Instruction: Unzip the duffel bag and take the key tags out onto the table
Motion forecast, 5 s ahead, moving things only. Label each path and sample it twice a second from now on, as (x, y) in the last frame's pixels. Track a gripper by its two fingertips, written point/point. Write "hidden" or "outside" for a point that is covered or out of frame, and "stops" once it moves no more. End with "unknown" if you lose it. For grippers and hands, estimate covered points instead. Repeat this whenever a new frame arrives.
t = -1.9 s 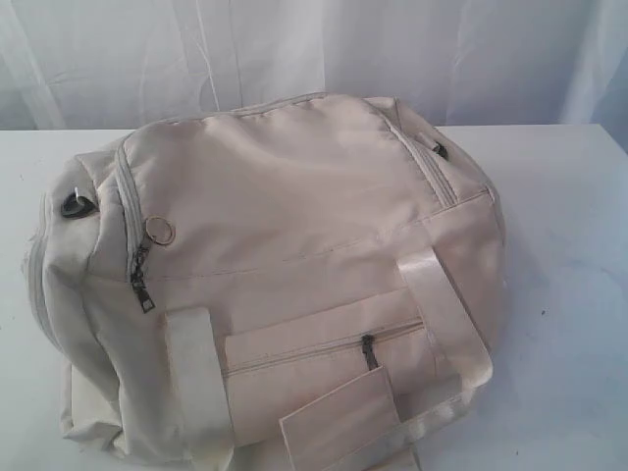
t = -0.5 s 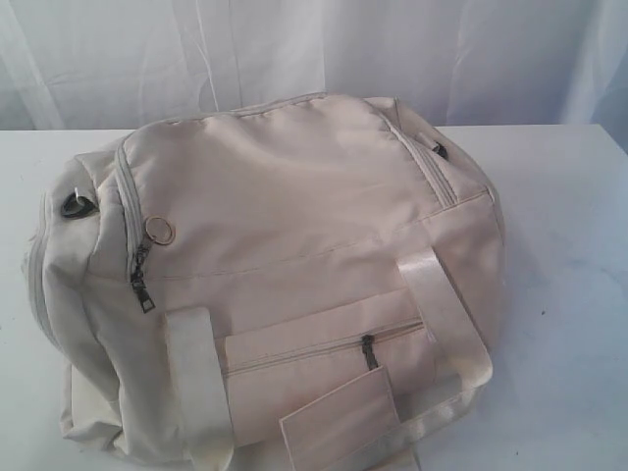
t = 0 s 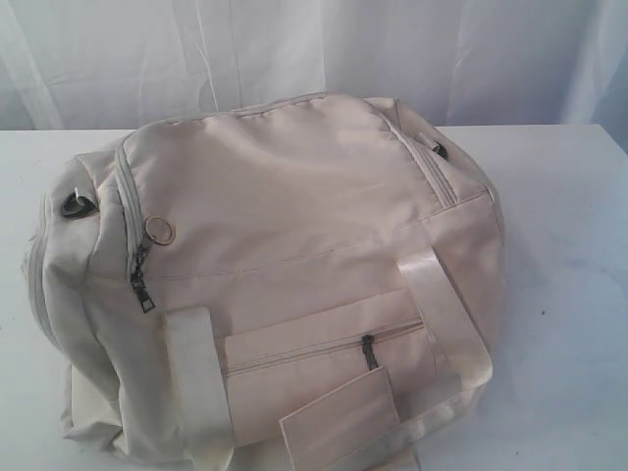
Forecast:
robot's left gripper: outside outside (80, 272)/(84, 273) (82, 290)/(135, 282) (98, 293)/(155, 281) (134, 278)/(138, 278) (118, 241)/(122, 241) (45, 225)/(49, 225) stops
robot's right gripper: outside outside outside (577, 204)/(577, 204) (456, 160)/(456, 160) (350, 150)/(350, 150) (278, 185)/(278, 185) (179, 266)/(184, 204) (153, 256)/(159, 194) (164, 253)/(169, 205) (166, 232)/(172, 200)

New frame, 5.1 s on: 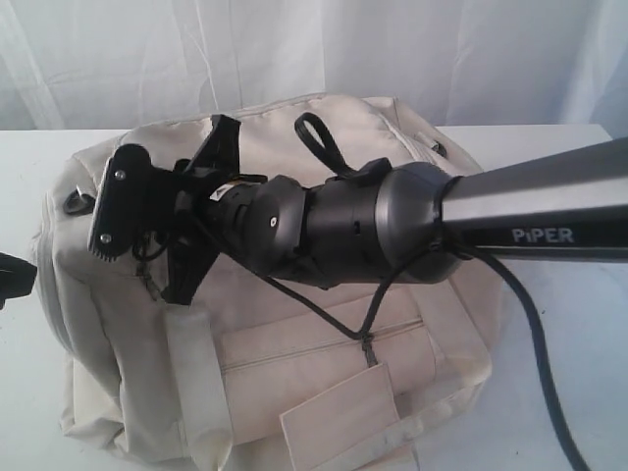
robot's left gripper: (48, 223)/(52, 224) (50, 221)/(54, 221) (39, 191)/(61, 190) (73, 192)/(134, 192) (119, 200)/(127, 200) (125, 214)/(133, 214) (128, 230)/(137, 229) stops
robot's right gripper: (165, 220)/(174, 188) (134, 162)/(147, 129) (123, 138)/(137, 108) (132, 144)/(147, 118) (125, 116)/(125, 115) (172, 126)/(172, 125) (123, 187)/(138, 167) (101, 219)/(121, 176) (114, 220)/(123, 209) (122, 155)/(129, 149) (140, 94)/(140, 94)

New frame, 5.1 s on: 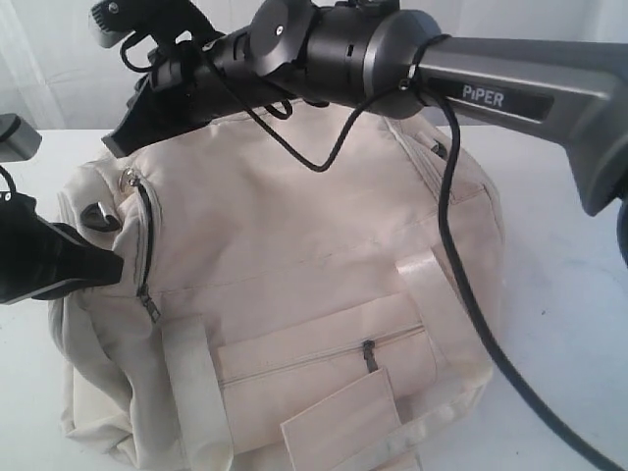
robot's right gripper: (135, 110)/(135, 110) (148, 121)/(148, 121) (92, 159)/(116, 130) (98, 183)/(123, 153) (115, 182)/(116, 180) (105, 147)/(106, 145) (119, 107)/(120, 105) (166, 79)/(168, 79) (184, 88)/(186, 88) (198, 111)/(199, 110) (213, 115)/(214, 115)

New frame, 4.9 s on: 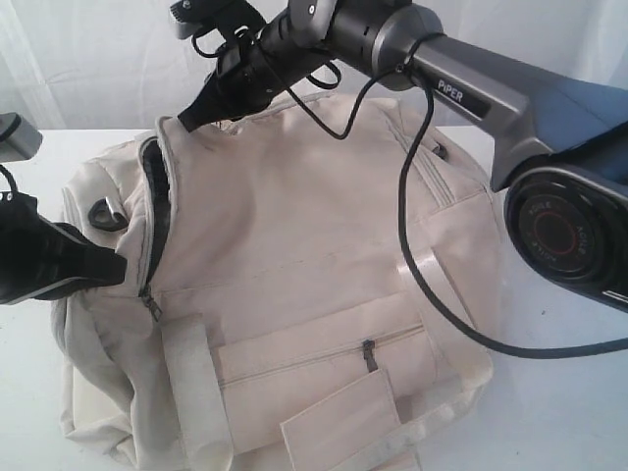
robot's left gripper: (134, 230)/(142, 229) (135, 231)/(143, 230) (125, 170)/(157, 167) (125, 119)/(178, 111) (152, 110)/(198, 102) (188, 128)/(202, 127) (170, 125)/(176, 126) (163, 136)/(169, 137) stops
robot's right gripper: (205, 112)/(206, 112) (221, 113)/(222, 113) (207, 98)/(208, 98) (204, 89)/(206, 89) (204, 87)/(205, 87) (203, 84)/(204, 84) (203, 87)/(204, 87) (216, 101)/(217, 101) (249, 85)/(250, 85) (325, 61)/(326, 61) (381, 67)/(382, 67)

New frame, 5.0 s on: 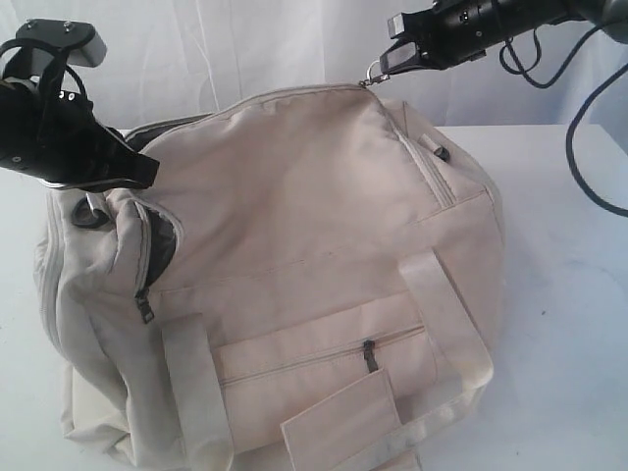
robot's left gripper: (163, 140)/(170, 141) (163, 140)/(170, 141) (163, 140)/(170, 141) (163, 140)/(170, 141) (149, 119)/(201, 133) (236, 11)/(270, 24) (336, 44)/(367, 79) (354, 36)/(381, 68) (353, 63)/(357, 67) (334, 70)/(339, 73) (334, 75)/(338, 79)
robot's right gripper: (381, 67)/(382, 67) (399, 80)/(399, 80) (411, 88)/(412, 88) (417, 81)/(418, 81) (407, 58)/(408, 58) (394, 53)/(395, 53) (394, 52)/(395, 52) (394, 52)/(395, 52) (399, 65)/(400, 65) (407, 97)/(407, 97) (394, 62)/(394, 62)

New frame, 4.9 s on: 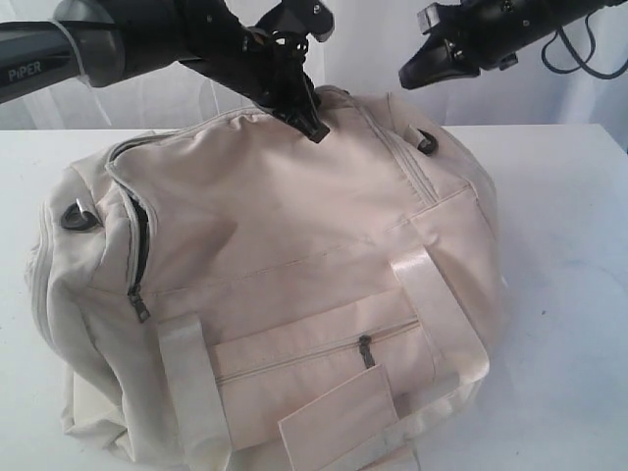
robot's left gripper: (334, 74)/(338, 78) (350, 122)/(354, 125) (349, 134)/(353, 137) (342, 118)/(361, 136) (298, 58)/(332, 94) (255, 119)/(270, 131) (258, 155)/(264, 160) (261, 166)/(266, 170) (264, 164)/(269, 168) (290, 181)/(295, 185) (313, 193)/(317, 197)
robot's right gripper: (399, 83)/(399, 83) (341, 55)/(367, 54) (323, 120)/(351, 113) (356, 116)/(385, 107) (376, 78)/(408, 73) (309, 104)/(336, 95) (340, 176)/(363, 159) (331, 110)/(352, 97) (305, 152)/(327, 121) (301, 143)/(331, 121) (306, 144)/(337, 123)

